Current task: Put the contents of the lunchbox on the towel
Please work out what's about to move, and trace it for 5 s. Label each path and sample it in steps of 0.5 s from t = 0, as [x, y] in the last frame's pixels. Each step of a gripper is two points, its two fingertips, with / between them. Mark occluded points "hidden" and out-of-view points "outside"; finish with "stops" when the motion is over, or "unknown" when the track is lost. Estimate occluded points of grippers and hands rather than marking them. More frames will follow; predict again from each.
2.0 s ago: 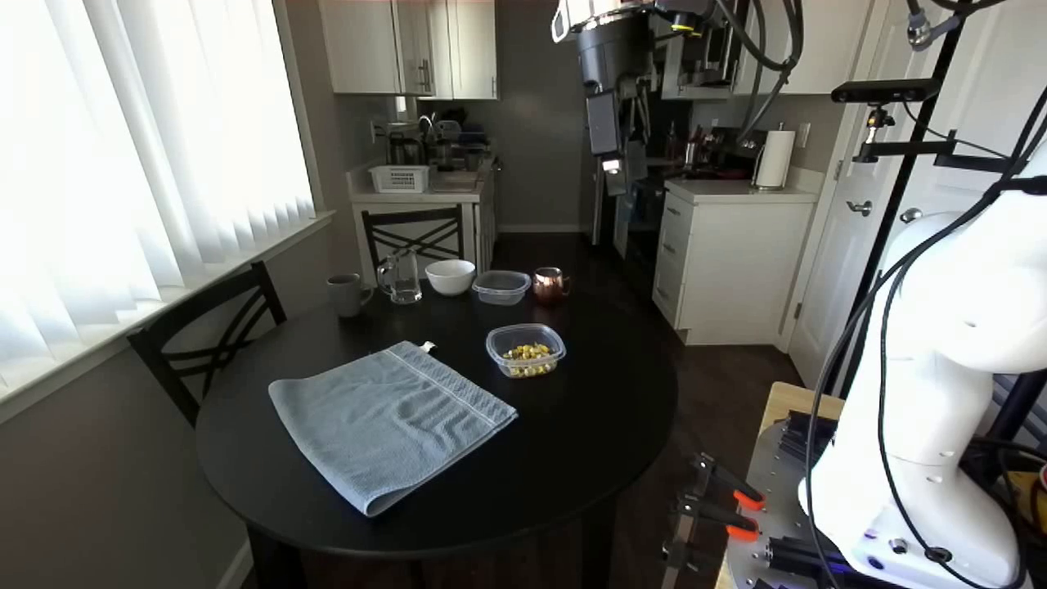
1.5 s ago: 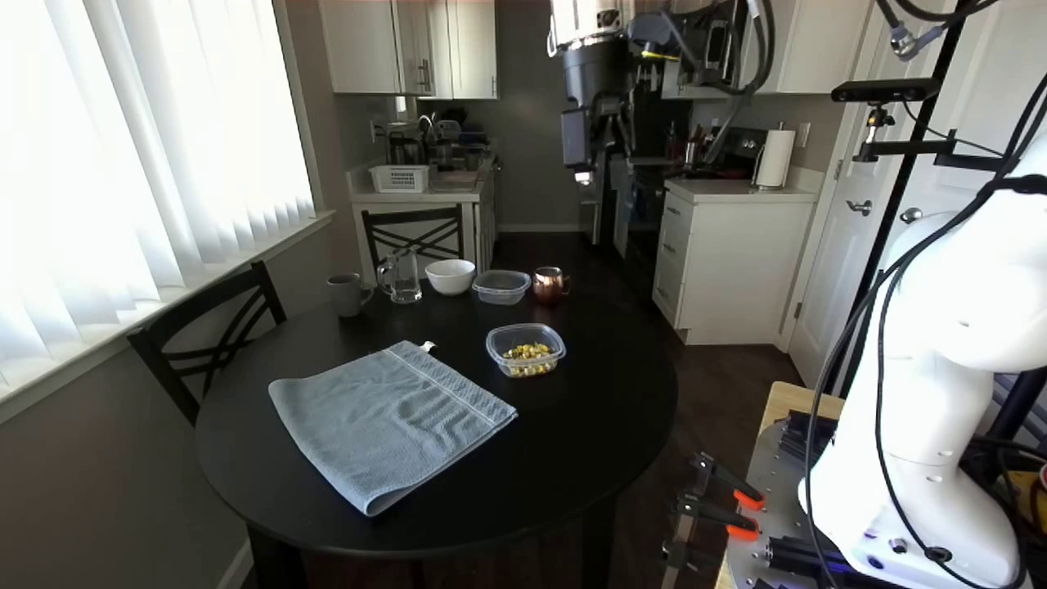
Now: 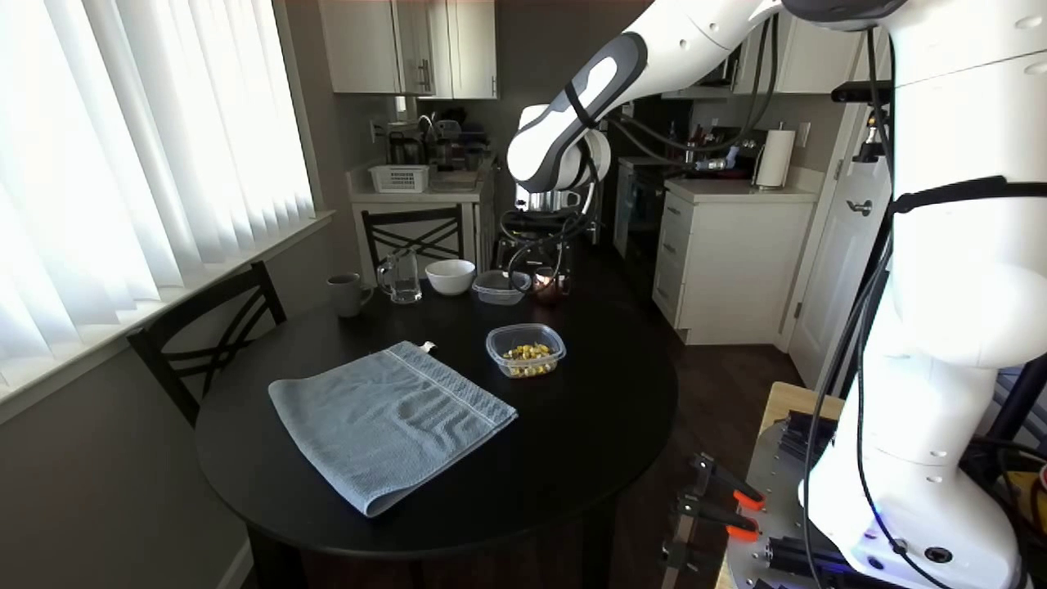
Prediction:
gripper: [554, 291]/[513, 288] [554, 291]/[512, 288] [552, 293]/[511, 291] [581, 301]/[543, 303] [596, 297]/[563, 307] [588, 297]/[558, 306] [595, 312]/[566, 323] [579, 329]/[550, 342] [576, 334]/[545, 346] [564, 340]/[545, 345] [557, 334]/[552, 335]

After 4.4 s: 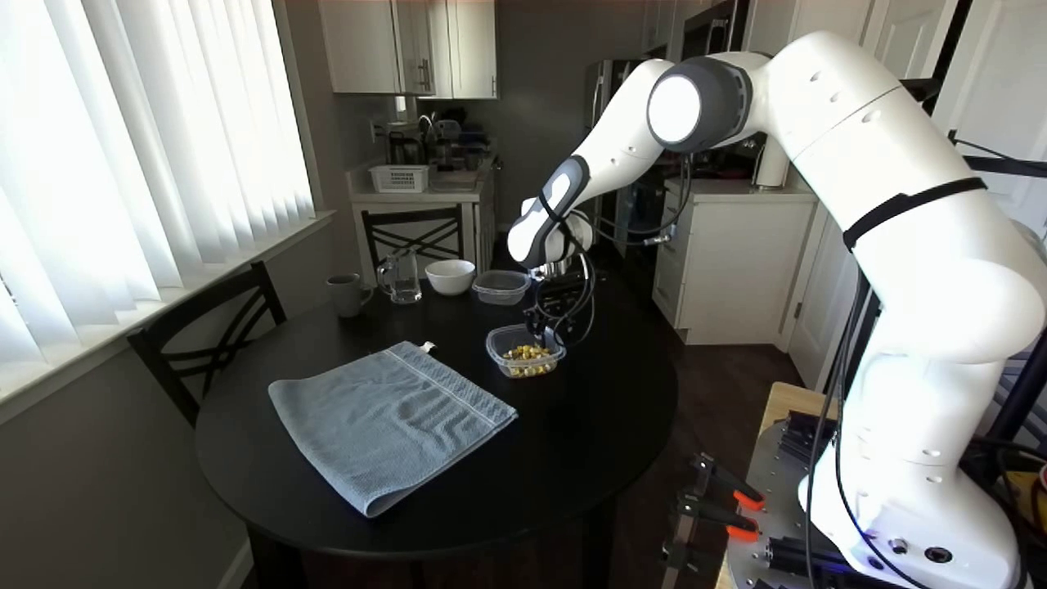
clear plastic lunchbox: [525, 349] [527, 344] [491, 344] [455, 344] [425, 331] [411, 312] [414, 291] [420, 279] [418, 283] [415, 288] [412, 293]
gold wrapped candies: [527, 358] [528, 354] [494, 352] [455, 353] [423, 341] [409, 323] [412, 301] [420, 292] [417, 318] [414, 346] [411, 375]
gripper: [566, 341]/[544, 347] [559, 335]/[552, 336] [534, 326]/[530, 327] [478, 320]/[475, 321] [454, 307]/[451, 308] [438, 287]/[435, 288] [439, 265]/[436, 266] [444, 249]/[441, 251] [450, 269]/[447, 271] [439, 272]/[436, 275] [436, 270]/[433, 272]

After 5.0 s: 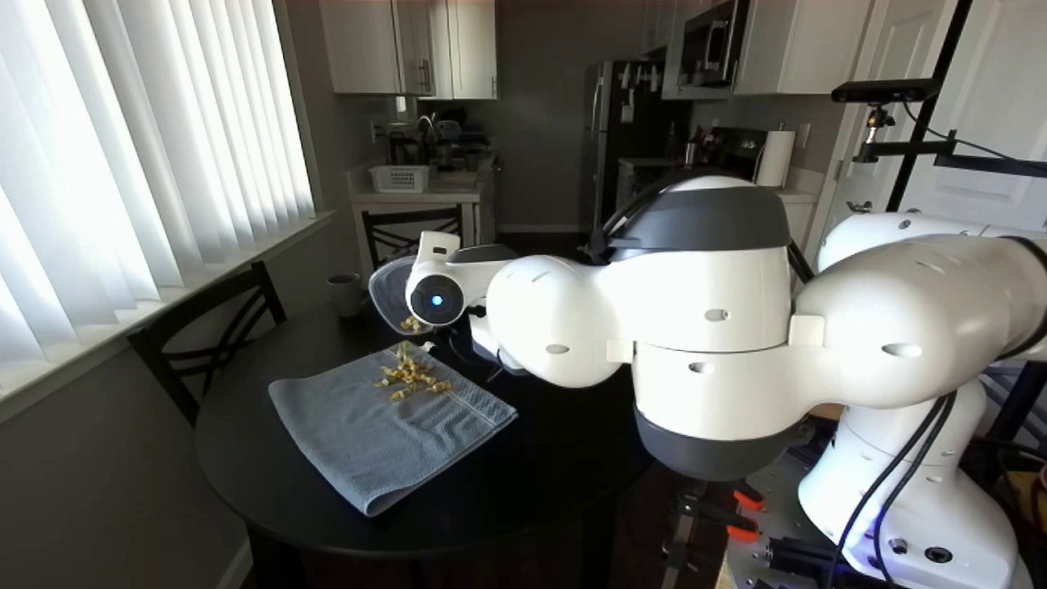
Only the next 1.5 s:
clear plastic lunchbox: [412, 293] [405, 276] [397, 260] [391, 247]
gripper: [436, 270]/[433, 272] [436, 271]/[433, 273] [418, 219]/[415, 221] [424, 227]/[421, 228]

